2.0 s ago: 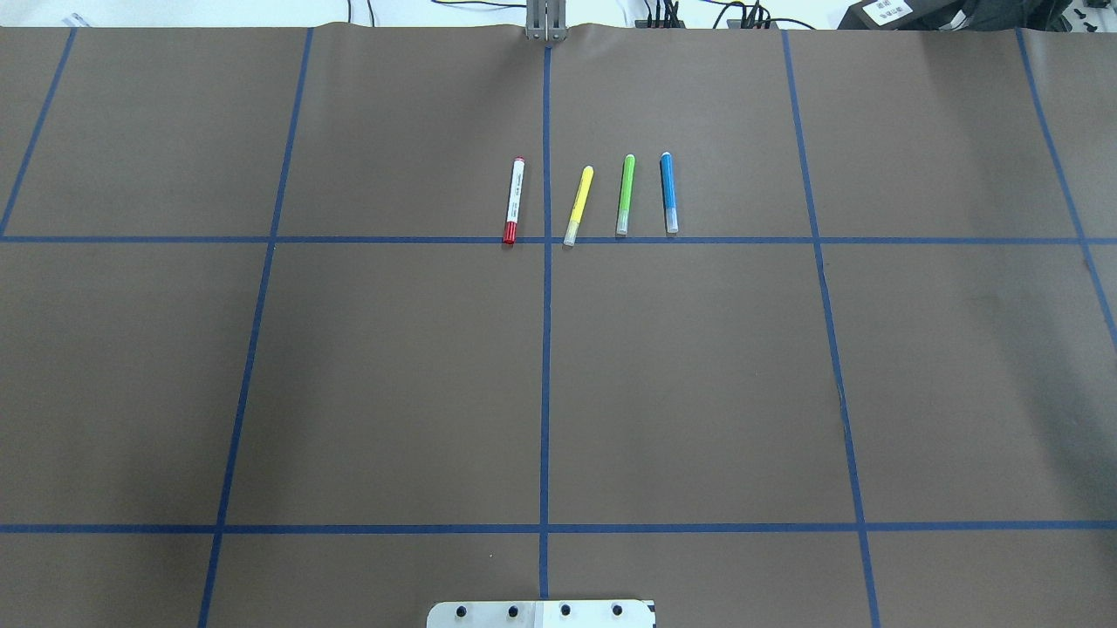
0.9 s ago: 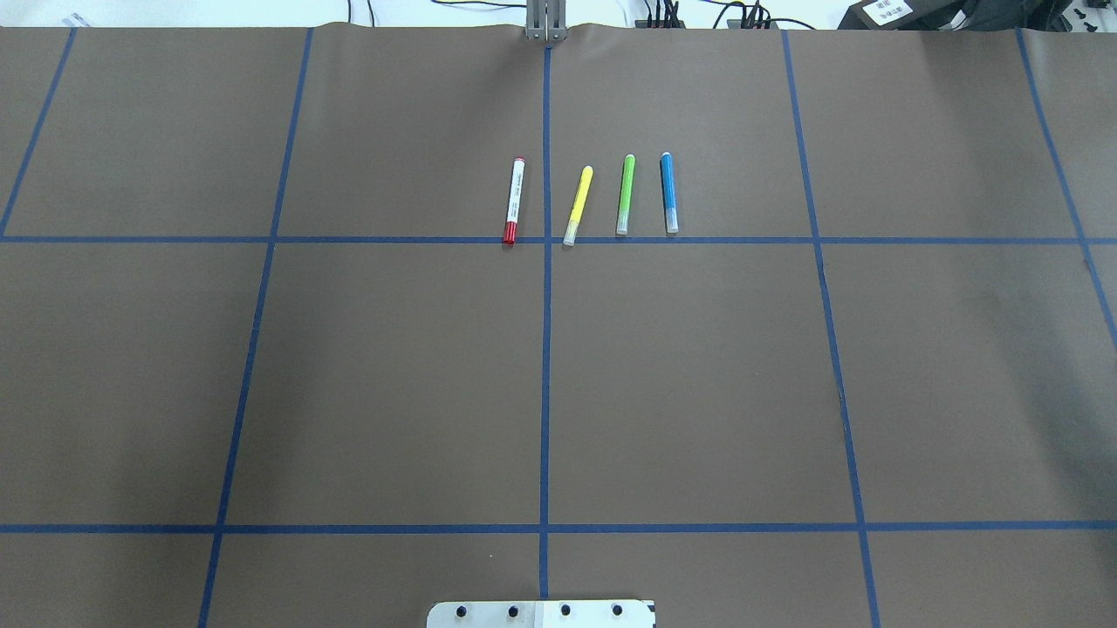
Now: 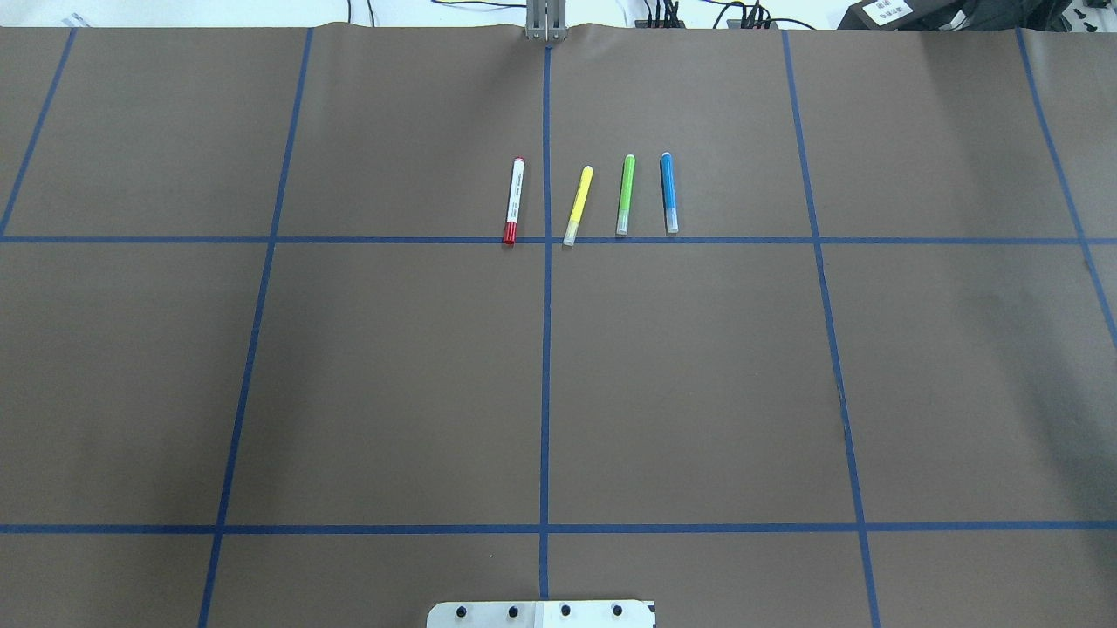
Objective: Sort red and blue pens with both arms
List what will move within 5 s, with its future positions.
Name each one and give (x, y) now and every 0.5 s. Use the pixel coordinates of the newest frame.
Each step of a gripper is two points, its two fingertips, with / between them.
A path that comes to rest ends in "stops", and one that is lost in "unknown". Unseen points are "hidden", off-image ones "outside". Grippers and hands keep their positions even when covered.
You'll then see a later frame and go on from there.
white marker with red cap: (513, 202) (513, 202) (513, 202) (513, 202) (513, 202) (513, 202) (513, 202) (513, 202) (515, 202) (500, 193) (370, 185)
robot's left gripper: outside outside (150, 217)/(212, 221) (327, 228)/(389, 232) (423, 216)/(481, 223) (472, 218)/(525, 227) (488, 221)/(529, 230) (496, 226)/(526, 232) (505, 230)/(515, 232) (496, 222)/(507, 223) (366, 214)/(377, 214)
robot's right gripper: outside outside (1115, 249)/outside (1108, 251)/outside (1093, 253)/outside (1086, 256)/outside (1081, 257)/outside stops

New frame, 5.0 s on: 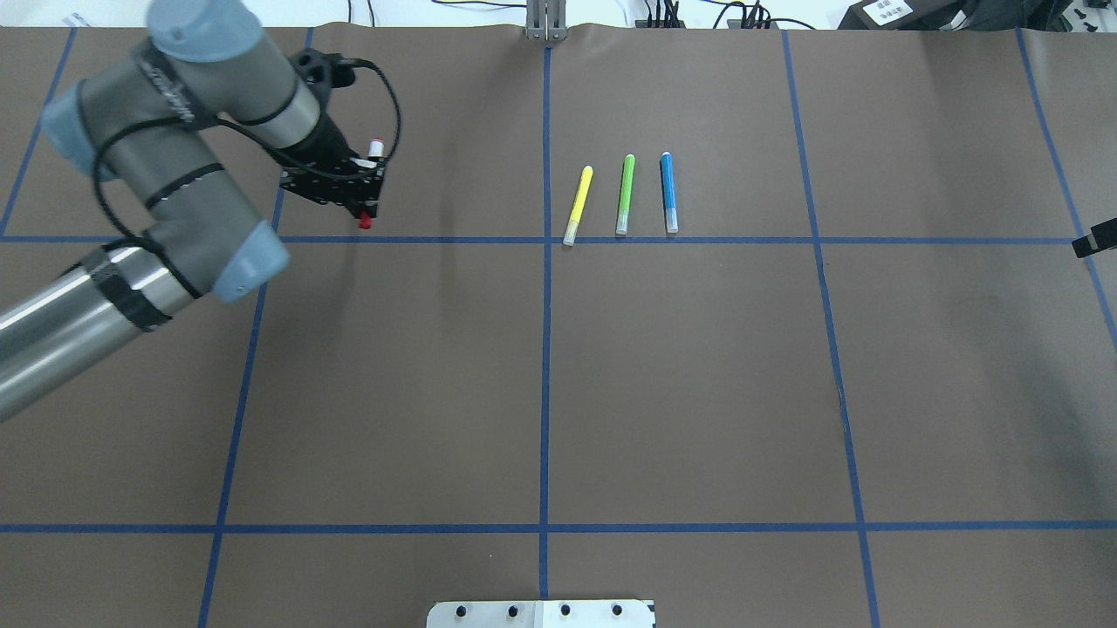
robot's left gripper: (368, 215)/(379, 214) (168, 203)/(181, 201) outside outside outside outside outside outside outside outside outside
robot's right gripper: (1076, 251)/outside (1075, 250)/outside (1072, 252)/outside (1069, 258)/outside (1062, 264)/outside (1055, 270)/(1113, 259) (1050, 278)/(1107, 267) (1047, 275)/(1103, 264) stops

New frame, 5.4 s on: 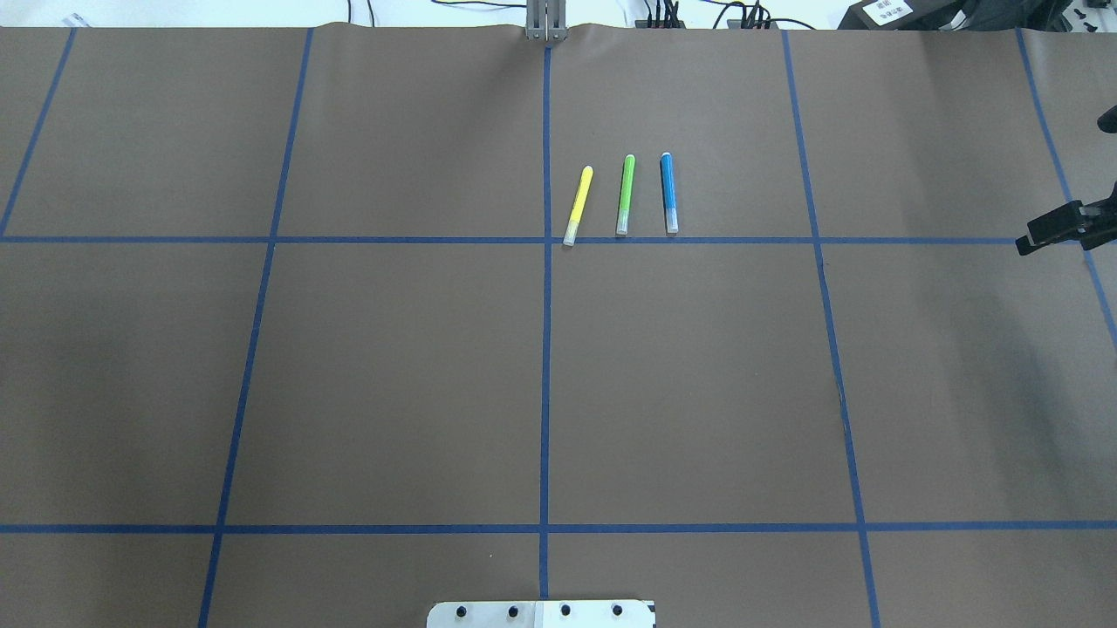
blue pen: (668, 194) (668, 194) (668, 194) (668, 194) (668, 194) (668, 194) (668, 194) (670, 194) (708, 180) (844, 166) (1032, 225)
robot's right gripper: (1020, 252)/(1078, 247) (965, 249)/(1023, 247) (846, 234)/(903, 232) (732, 241)/(791, 242) (677, 224)/(731, 229) (655, 212)/(703, 218) (653, 218)/(688, 222) (662, 222)/(674, 223) (691, 208)/(701, 210) (834, 190)/(845, 192) (1028, 246)/(1040, 246)

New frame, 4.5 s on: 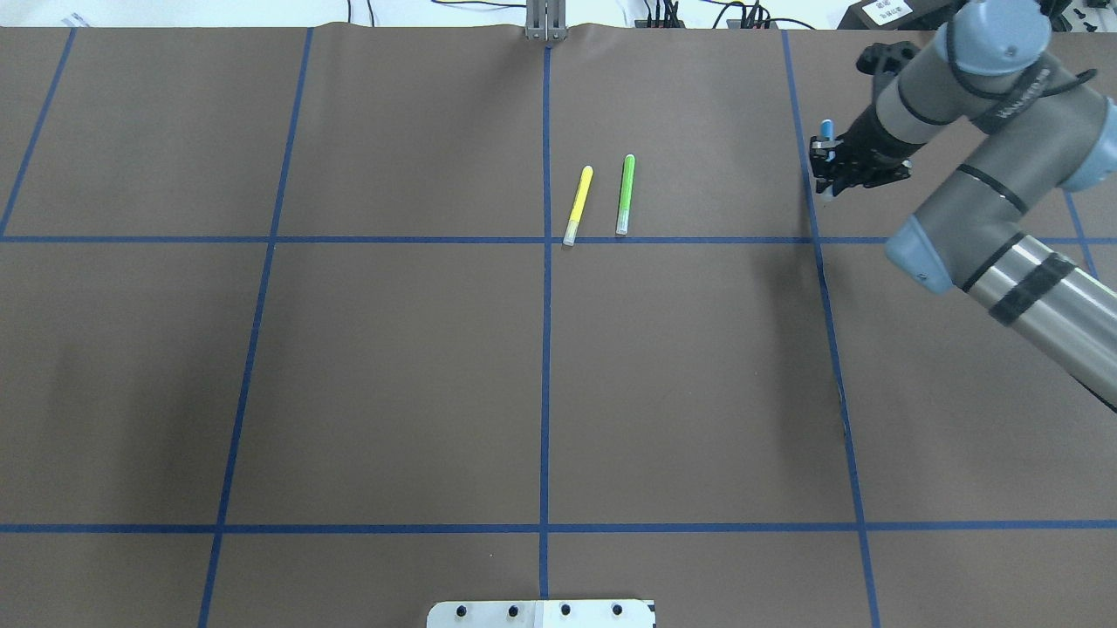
blue pen: (827, 161) (1015, 220) hidden hidden hidden hidden hidden hidden hidden hidden hidden
robot's right gripper: (819, 190)/(829, 192) (1009, 236)/(1021, 236) outside outside outside outside outside outside outside outside outside

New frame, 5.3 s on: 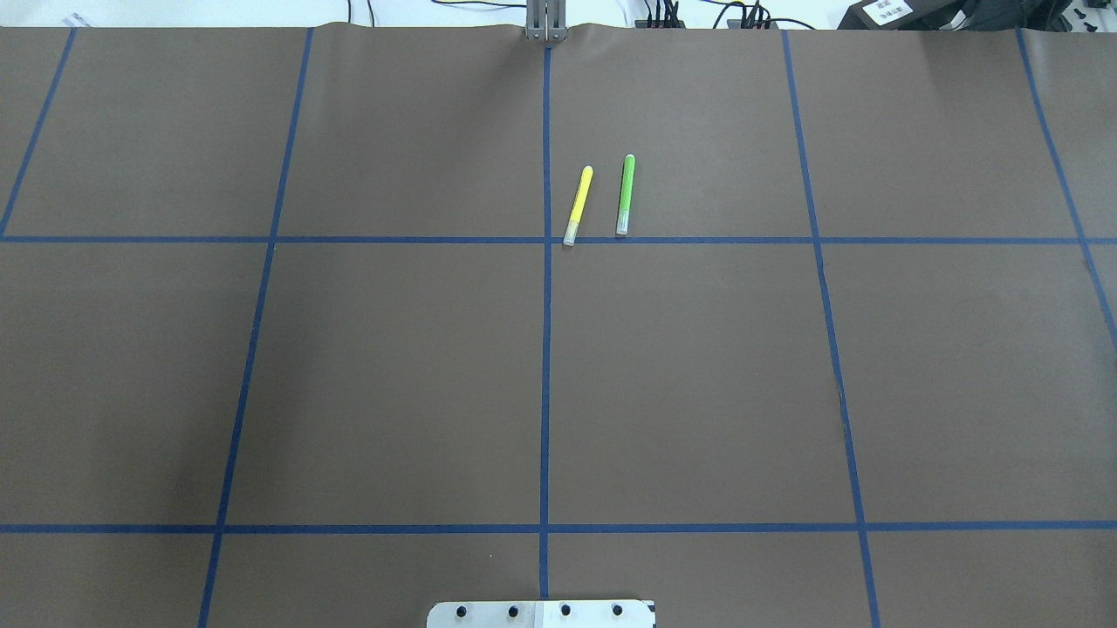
robot's right gripper: outside outside outside (1104, 216)/outside outside outside outside outside outside outside outside

